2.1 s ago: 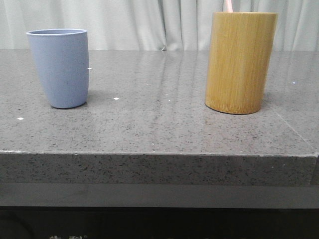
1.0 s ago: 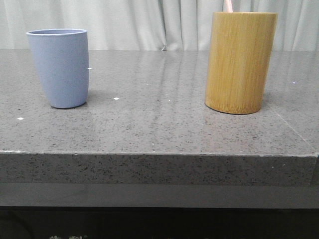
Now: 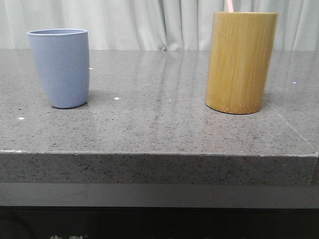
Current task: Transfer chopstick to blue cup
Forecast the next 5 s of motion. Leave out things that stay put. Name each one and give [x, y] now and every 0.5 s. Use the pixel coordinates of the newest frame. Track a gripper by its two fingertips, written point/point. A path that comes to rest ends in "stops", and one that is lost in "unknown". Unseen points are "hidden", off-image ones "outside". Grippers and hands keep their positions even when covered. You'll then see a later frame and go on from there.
blue cup: [61, 68] [61, 68] [61, 68] [61, 68] [60, 68] [58, 67] [82, 41] [109, 43] [133, 56] [157, 68] [158, 69]
black gripper: outside outside outside outside [55, 29]/[104, 35] [73, 50]/[90, 53] [102, 28]/[112, 30] [122, 15]/[137, 16] [138, 8]/[160, 9] [154, 1]/[182, 2] outside

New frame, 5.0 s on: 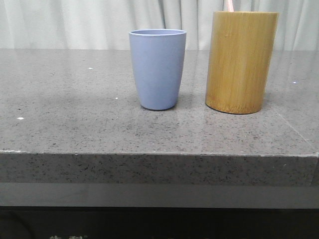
pink chopstick: [234, 29] [234, 29] [234, 29] [234, 29] [234, 29] [239, 21] [208, 22] [176, 23] [148, 26] [142, 30] [142, 30]

